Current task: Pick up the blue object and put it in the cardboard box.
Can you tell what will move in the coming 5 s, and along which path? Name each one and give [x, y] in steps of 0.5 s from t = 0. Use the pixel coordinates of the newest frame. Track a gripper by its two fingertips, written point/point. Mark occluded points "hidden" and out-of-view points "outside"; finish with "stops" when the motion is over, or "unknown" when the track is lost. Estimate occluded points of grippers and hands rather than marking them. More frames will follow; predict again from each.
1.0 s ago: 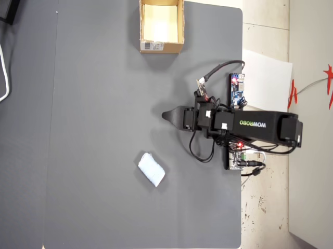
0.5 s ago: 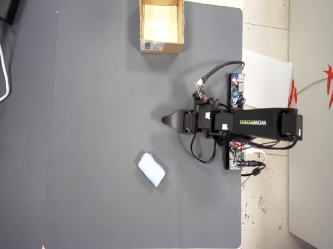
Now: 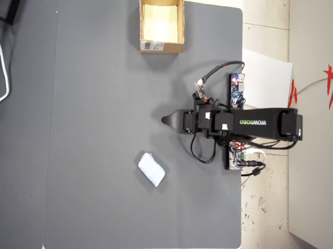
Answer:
light blue cloth roll: [151, 170] [151, 170] [151, 170] [151, 170] [151, 170] [151, 170] [152, 170] [153, 169] [151, 167] [145, 145] [148, 102]
black robot gripper: [161, 120]/[164, 120] [161, 120]/[164, 120] [161, 121]/[164, 121] [163, 135]/[168, 125] [165, 148]/[172, 131] [162, 158]/[171, 140] [147, 172]/[158, 154] [147, 177]/[157, 162] [146, 175]/[155, 165] [139, 149]/[147, 145] [141, 101]/[147, 102]

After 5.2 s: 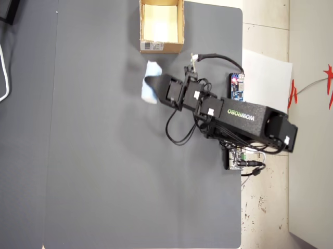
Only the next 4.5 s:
light blue cloth roll: [151, 82] [155, 50] [158, 17] [158, 10] stops
black robot gripper: [145, 79]/[150, 82] [150, 43]/[156, 51] [156, 7]/[161, 20] [155, 6]/[161, 23] [153, 28]/[158, 44] [151, 101]/[155, 102] [160, 110]/[163, 111] stops

